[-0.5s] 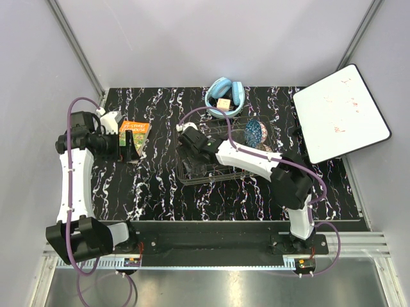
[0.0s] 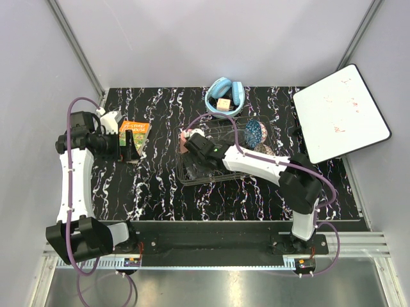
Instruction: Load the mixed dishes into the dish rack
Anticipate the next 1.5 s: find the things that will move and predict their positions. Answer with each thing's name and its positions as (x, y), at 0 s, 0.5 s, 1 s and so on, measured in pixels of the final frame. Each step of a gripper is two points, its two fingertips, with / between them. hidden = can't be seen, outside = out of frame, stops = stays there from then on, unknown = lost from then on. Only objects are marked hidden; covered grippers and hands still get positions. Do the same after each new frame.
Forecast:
robot's left gripper: (119, 157)/(139, 157) (119, 156)/(139, 156) (146, 161)/(165, 169) (141, 156)/(162, 165)
robot's right gripper: (194, 174)/(213, 164) (195, 170)/(214, 159) (222, 160)/(245, 153) (233, 169)/(256, 164)

